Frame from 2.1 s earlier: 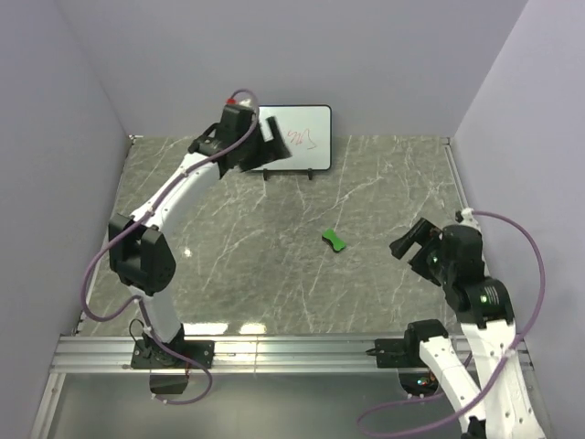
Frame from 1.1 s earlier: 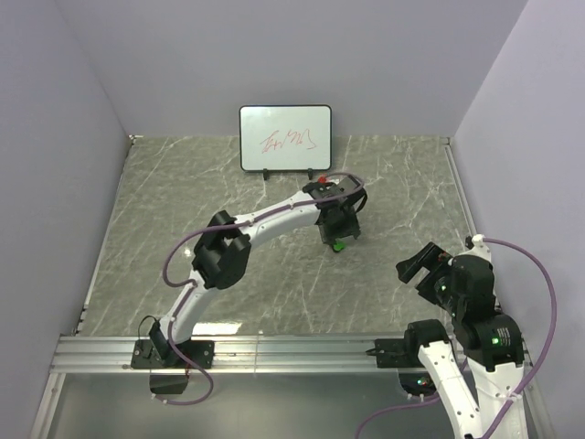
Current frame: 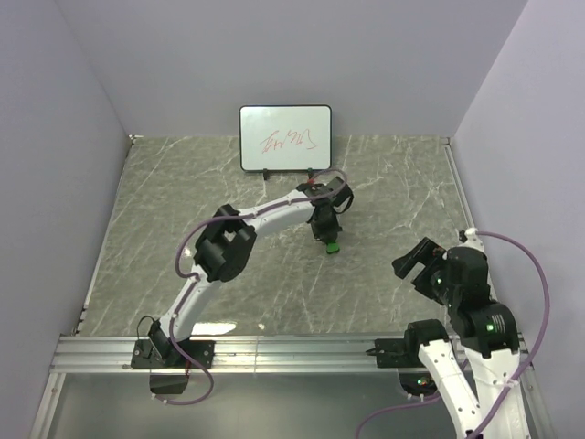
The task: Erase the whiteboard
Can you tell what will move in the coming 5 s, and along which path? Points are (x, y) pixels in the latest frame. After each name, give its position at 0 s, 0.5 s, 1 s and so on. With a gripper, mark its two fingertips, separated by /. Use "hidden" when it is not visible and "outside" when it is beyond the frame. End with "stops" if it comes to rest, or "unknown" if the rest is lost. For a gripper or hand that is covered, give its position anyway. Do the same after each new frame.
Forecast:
small whiteboard on stand: (285, 138) (285, 138) (285, 138) (285, 138) (284, 138) (285, 140) (289, 147) (287, 152) (273, 150) (284, 142) (287, 146)
green bone-shaped eraser: (331, 241) (257, 204) (241, 179) (234, 184) (234, 187) (231, 195) (231, 198) (234, 192) (239, 177) (241, 182) (240, 186)
robot's left gripper: (329, 242)/(330, 242) (259, 203)/(259, 203) (243, 176)/(244, 176) (235, 184)/(236, 184) (235, 186)/(236, 186) (232, 194)/(233, 193) (232, 198)/(233, 198) (234, 197)/(234, 197) (241, 175)/(241, 175) (242, 182)/(243, 182) (241, 184)/(242, 184)
robot's right gripper: (395, 261)/(421, 278) (347, 169)/(367, 184) (342, 112)/(349, 128) (329, 121)/(332, 136) (314, 146)/(318, 158) (316, 159)/(318, 165) (312, 175)/(315, 177) (308, 188)/(310, 189) (290, 187)/(290, 187) (317, 168)/(317, 168) (312, 182)/(313, 182)

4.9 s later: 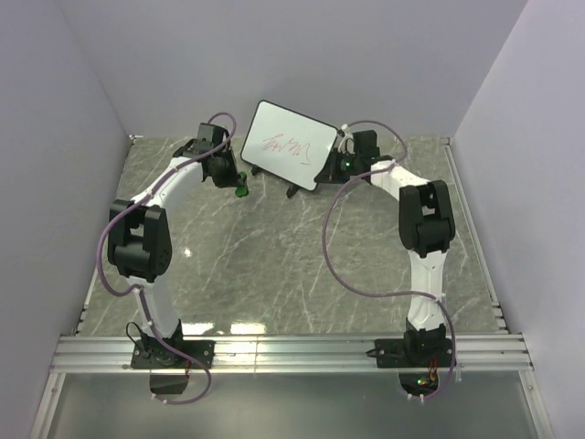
small whiteboard on stand: (289, 146) (279, 147) (275, 162) (266, 189) (271, 179) (285, 173) (287, 176) (286, 177) (285, 177) stops
green bone-shaped eraser: (240, 185) (239, 194) (237, 196) (235, 193) (230, 188) (231, 190) (232, 196) (239, 192) (297, 180) (297, 175) (269, 170)
robot's left gripper: (242, 184)/(242, 184) (240, 195)/(240, 195) (237, 196)/(238, 196) (235, 192)/(235, 192) (229, 187)/(230, 187) (231, 189)/(231, 189) (232, 195)/(233, 195) (237, 192)/(238, 192) (297, 178)/(297, 178) (306, 176)/(307, 176) (258, 169)/(259, 169)
robot's right gripper: (316, 181)/(317, 182) (300, 187)/(300, 187) (294, 205)/(295, 205) (296, 227)/(296, 227) (316, 199)/(316, 199) (321, 203)/(321, 203) (322, 210)/(322, 210) (316, 218)/(316, 218) stops

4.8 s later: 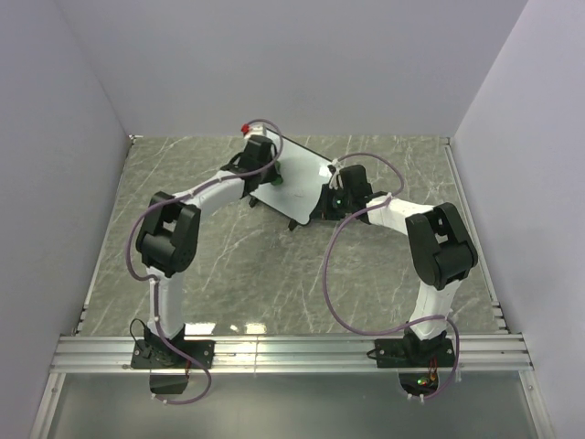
small whiteboard on stand: (282, 175) (282, 174) (281, 173) (281, 173) (284, 172) (306, 168) (312, 166) stops
green bone-shaped eraser: (275, 173) (257, 166) (301, 167) (256, 166) (257, 173) (299, 195) (311, 202) (309, 203) (305, 203) (304, 201) (306, 197)
robot's left gripper: (274, 173)/(274, 173) (258, 165)/(259, 165) (301, 167)/(301, 167) (257, 168)/(257, 168) (254, 172)/(254, 172) (311, 202)/(312, 202) (313, 204)/(314, 204) (311, 204)/(311, 204) (306, 204)/(306, 204) (304, 205)/(304, 205) (307, 197)/(307, 197)
robot's right gripper: (312, 218)/(312, 218) (310, 216)/(311, 216) (310, 216)/(311, 216) (310, 217)/(310, 217) (308, 218)/(309, 218) (303, 242)/(303, 242) (307, 250)/(311, 250) (331, 203)/(356, 204) (341, 169)/(365, 174) (330, 173)/(350, 178) (333, 167)/(333, 167)

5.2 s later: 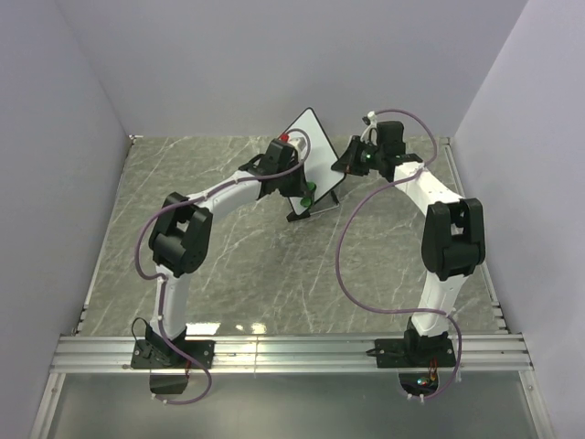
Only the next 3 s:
small whiteboard on stand: (311, 163) (313, 167) (313, 168) (314, 171) stops
green bone-shaped eraser: (308, 194) (302, 178) (296, 180) (280, 179) (257, 183) (239, 186) (242, 185)
robot's left gripper: (309, 195)/(310, 195) (303, 179)/(303, 179) (297, 181)/(297, 181) (260, 148)/(260, 148) (226, 174)/(227, 174) (201, 187)/(228, 175) (219, 188)/(250, 177)
robot's right gripper: (333, 168)/(334, 168) (337, 174)/(338, 174) (337, 175)/(338, 175) (337, 178)/(339, 178) (335, 185)/(357, 191) (374, 191)/(403, 199) (383, 219)/(409, 225)

